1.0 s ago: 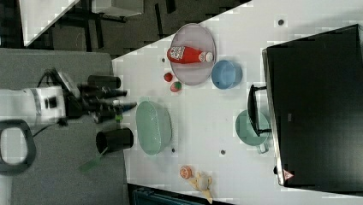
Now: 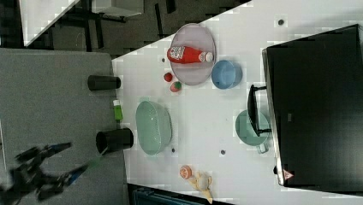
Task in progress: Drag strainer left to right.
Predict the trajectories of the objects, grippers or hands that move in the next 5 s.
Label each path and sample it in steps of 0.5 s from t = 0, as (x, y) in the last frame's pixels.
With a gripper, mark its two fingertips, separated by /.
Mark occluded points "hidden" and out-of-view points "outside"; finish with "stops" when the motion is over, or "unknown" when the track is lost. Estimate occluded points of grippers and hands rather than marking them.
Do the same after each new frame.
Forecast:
green oval strainer: (153, 127) (153, 127) (153, 127) (153, 127) (155, 128) (157, 128) (167, 126) (182, 124) (197, 122) (203, 122) (210, 123)
black robot gripper: (71, 144)/(88, 166) (106, 132)/(117, 149) (128, 127)/(134, 145) (149, 120)/(153, 139) (158, 117)/(161, 137) (160, 115)/(164, 139) (171, 113)/(174, 137) (188, 110)/(190, 136) (205, 108)/(206, 135) (214, 107)/(215, 135) (223, 106)/(224, 134)

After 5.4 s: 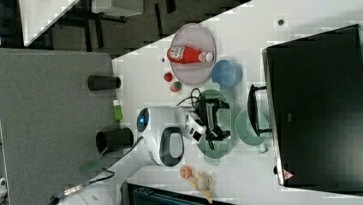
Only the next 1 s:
black robot gripper: (230, 106)/(231, 134) (183, 110)/(190, 136) (147, 113)/(159, 138)

